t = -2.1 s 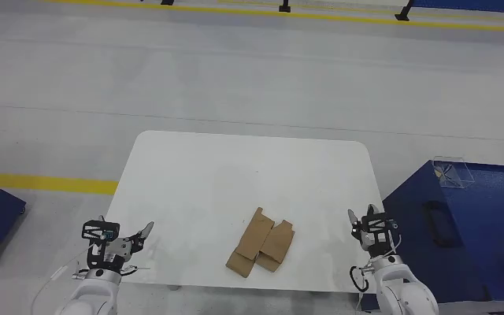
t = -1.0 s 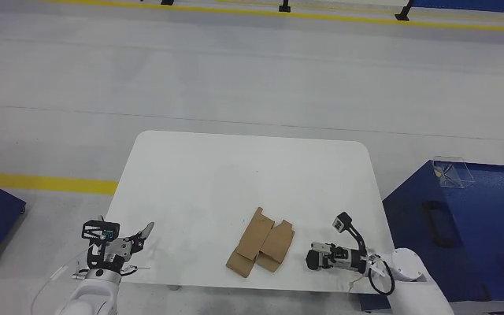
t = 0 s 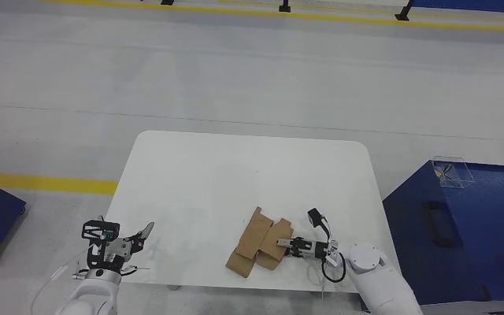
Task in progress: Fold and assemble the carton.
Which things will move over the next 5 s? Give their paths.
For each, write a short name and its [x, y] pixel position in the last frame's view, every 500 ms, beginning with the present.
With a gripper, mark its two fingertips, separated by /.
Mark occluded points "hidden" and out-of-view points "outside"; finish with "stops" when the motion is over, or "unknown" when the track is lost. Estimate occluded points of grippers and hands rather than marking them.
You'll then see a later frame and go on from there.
brown cardboard carton: [260, 242] [267, 215] [274, 197] [277, 192] [278, 191] [302, 182] [382, 149] [297, 120] [314, 135] [299, 166] [281, 177]
robot's right gripper: [276, 241]/[279, 245] [284, 214]/[284, 214] [298, 189]/[297, 189] [301, 191]/[301, 191] [301, 191]/[301, 191] [312, 194]/[311, 194] [381, 144]/[381, 144] [295, 145]/[295, 145] [335, 138]/[335, 139] [333, 177]/[332, 177] [312, 188]/[312, 188]

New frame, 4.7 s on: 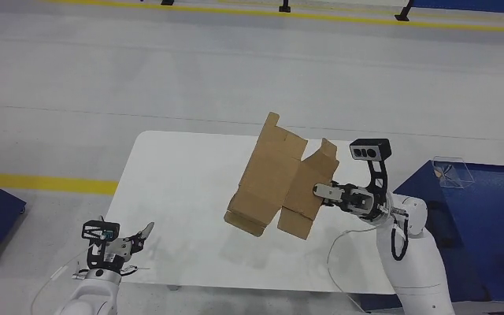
brown cardboard carton: [280, 179] [282, 176] [332, 141] [364, 125] [334, 143] [297, 170] [331, 163] [297, 189] [287, 195] [295, 181] [313, 150]
robot's right gripper: [312, 188]/[312, 188] [313, 187]/[313, 187] [340, 166]/[341, 165] [407, 146]/[408, 145] [355, 149]/[355, 148] [313, 193]/[313, 193] [363, 179]/[364, 178] [319, 204]/[319, 203] [308, 217]/[307, 216] [394, 181]/[392, 180] [348, 153]/[347, 153]

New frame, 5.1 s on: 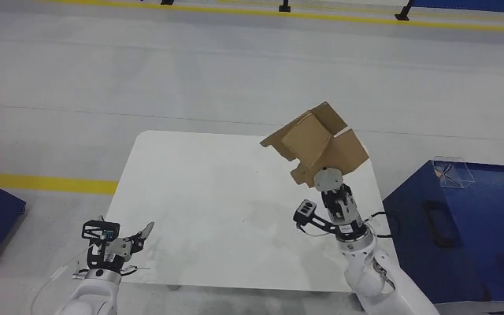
brown cardboard carton: [317, 144] [328, 135] [360, 139] [301, 184] [262, 216] [241, 245] [224, 268] [217, 272] [220, 266] [235, 243] [251, 225]
robot's left gripper: [103, 218]/[154, 224] [102, 218]/[154, 224] [102, 218]/[154, 224] [102, 218]/[154, 224] [102, 218]/[153, 223] [169, 228]/[165, 224] [208, 265]/[199, 265] [209, 267]/[209, 267] [208, 265]/[208, 265] [216, 231]/[215, 231] [238, 225]/[237, 225]
robot's right gripper: [325, 166]/[324, 166] [334, 159]/[334, 160] [395, 165]/[394, 165] [287, 223]/[287, 223] [285, 220]/[284, 220] [260, 247]/[260, 247] [242, 270]/[242, 270] [239, 272]/[239, 272] [251, 274]/[238, 271] [282, 261]/[267, 232] [271, 283]/[259, 234]

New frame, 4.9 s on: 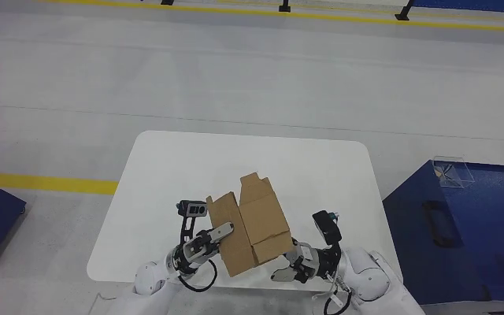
brown cardboard carton: [250, 224] [255, 228] [253, 223] [283, 239] [254, 261] [254, 279] [253, 284] [252, 284] [252, 270] [257, 256] [246, 260]
robot's left gripper: [234, 224]/[233, 224] [240, 226]/[239, 226] [233, 215]/[222, 215] [207, 202]/[157, 204] [217, 205]/[176, 212] [256, 253]/[242, 248] [257, 254]/[244, 249] [257, 254]/[244, 249] [237, 230]/[229, 242] [206, 230]/[219, 252] [214, 233]/[233, 252]
robot's right gripper: [274, 280]/[262, 233] [259, 274]/[254, 241] [265, 253]/[265, 253] [279, 251]/[279, 251] [262, 272]/[262, 271] [261, 288]/[261, 288] [262, 284]/[262, 284] [262, 284]/[262, 284] [258, 279]/[258, 278] [266, 263]/[266, 263] [255, 267]/[256, 267]

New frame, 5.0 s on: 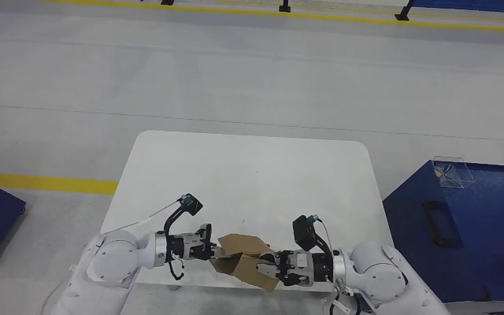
brown cardboard carton: [246, 260] [244, 258] [239, 248] [235, 238] [237, 231] [241, 226] [246, 220] stops
robot's left gripper: [214, 233]/[233, 252] [227, 238]/[244, 253] [241, 246]/[241, 246] [239, 238]/[239, 238] [235, 222]/[235, 221] [251, 236]/[251, 235] stops
robot's right gripper: [255, 267]/[256, 267] [257, 266]/[257, 266] [259, 266]/[259, 264] [271, 276]/[276, 233] [296, 243]/[307, 210] [287, 224]/[314, 202] [267, 239]/[293, 215] [263, 237]/[286, 214] [275, 237]/[294, 212] [268, 243]/[287, 214] [270, 236]/[290, 211]

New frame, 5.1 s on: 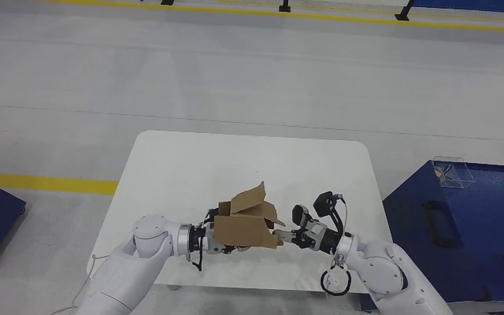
brown cardboard carton: [247, 220] [251, 231] [252, 233] [249, 225] [251, 228] [248, 232] [249, 228] [248, 234] [249, 235] [250, 235] [245, 227]
robot's left gripper: [254, 237]/[254, 236] [258, 245]/[258, 245] [260, 251]/[260, 250] [256, 242]/[256, 241] [258, 246]/[258, 245] [254, 245]/[254, 244] [255, 245]/[255, 245] [257, 250]/[257, 249] [258, 250]/[258, 249] [258, 250]/[258, 250] [255, 242]/[255, 241]
robot's right gripper: [273, 234]/[293, 211] [276, 227]/[297, 210] [276, 224]/[296, 209] [286, 222]/[305, 205] [270, 227]/[292, 209] [273, 221]/[295, 203] [282, 228]/[303, 201] [272, 229]/[294, 205] [264, 232]/[287, 208] [266, 232]/[288, 208] [281, 227]/[302, 204]

